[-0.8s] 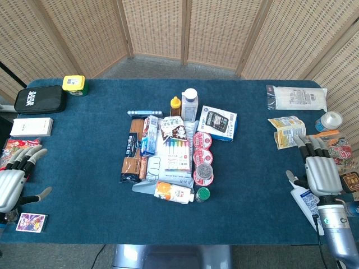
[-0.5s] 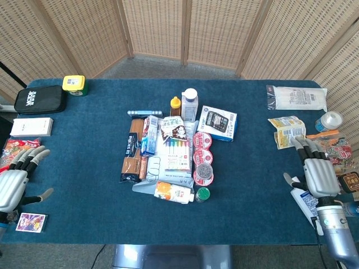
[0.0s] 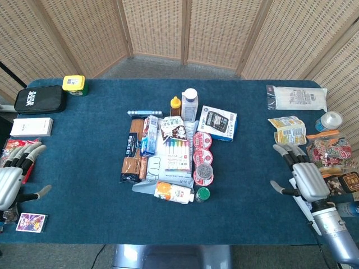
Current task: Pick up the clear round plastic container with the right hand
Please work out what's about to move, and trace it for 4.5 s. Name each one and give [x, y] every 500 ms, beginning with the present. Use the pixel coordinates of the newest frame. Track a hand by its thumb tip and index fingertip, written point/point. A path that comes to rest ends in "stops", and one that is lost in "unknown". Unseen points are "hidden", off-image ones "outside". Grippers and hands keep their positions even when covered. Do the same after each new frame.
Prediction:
clear round plastic container: [204, 171] [204, 171] [204, 171] [204, 171] [204, 171] [204, 171] [204, 171] [208, 167] [215, 152] [220, 131]
left hand: [50, 186]/[45, 146] [48, 185]/[42, 145] [45, 184]/[39, 143] [43, 184]/[37, 143] [42, 185]/[35, 145] [39, 186]/[32, 146] [37, 187]/[28, 146] [37, 187]/[28, 145] [38, 188]/[28, 146] [39, 189]/[30, 148]
right hand: [271, 182]/[274, 146] [249, 182]/[245, 148] [230, 183]/[221, 151] [217, 185]/[205, 155] [212, 183]/[198, 155] [206, 182]/[193, 154] [204, 181]/[191, 155] [206, 176]/[198, 155] [212, 161]/[207, 143] [216, 142]/[209, 127]

